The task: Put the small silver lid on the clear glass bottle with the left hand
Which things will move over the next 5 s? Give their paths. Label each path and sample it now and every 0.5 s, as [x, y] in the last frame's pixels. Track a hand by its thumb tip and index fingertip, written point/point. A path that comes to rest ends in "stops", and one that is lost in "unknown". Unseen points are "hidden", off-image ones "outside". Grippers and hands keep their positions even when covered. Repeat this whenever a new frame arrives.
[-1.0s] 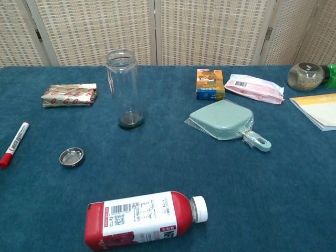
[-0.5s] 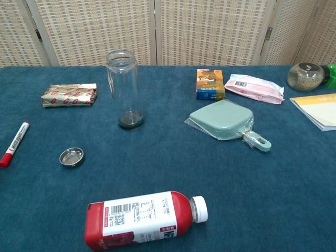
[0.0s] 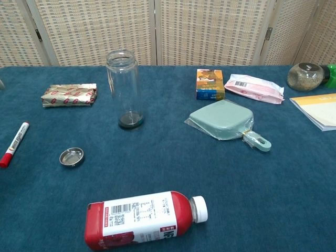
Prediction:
small silver lid: [72, 157] [72, 157] [72, 157] [72, 157] [70, 158] [66, 157] [61, 149] [69, 113] [92, 62] [113, 49] [118, 51]
left robot hand: [0, 110]/[4, 88] [48, 137]/[68, 124] [74, 154]/[87, 140] [78, 156]/[82, 149] [77, 153]/[76, 151] [73, 153]/[72, 150] [69, 143]/[67, 140] [76, 104]/[75, 102] [97, 50]/[96, 48] [119, 38]/[117, 35] [123, 40]/[121, 38]

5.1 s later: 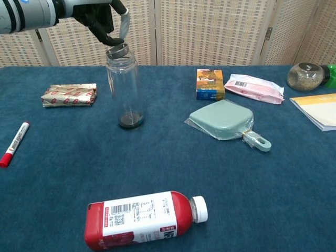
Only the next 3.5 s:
small silver lid: [118, 51] [117, 53] [118, 54] [119, 55] [121, 60] stops
left robot hand: [123, 40]/[121, 38] [122, 43]/[120, 41] [122, 44]/[120, 41] [125, 44]/[124, 43] [125, 40]/[127, 39] [86, 36]/[95, 29] [38, 43]/[49, 34] outside

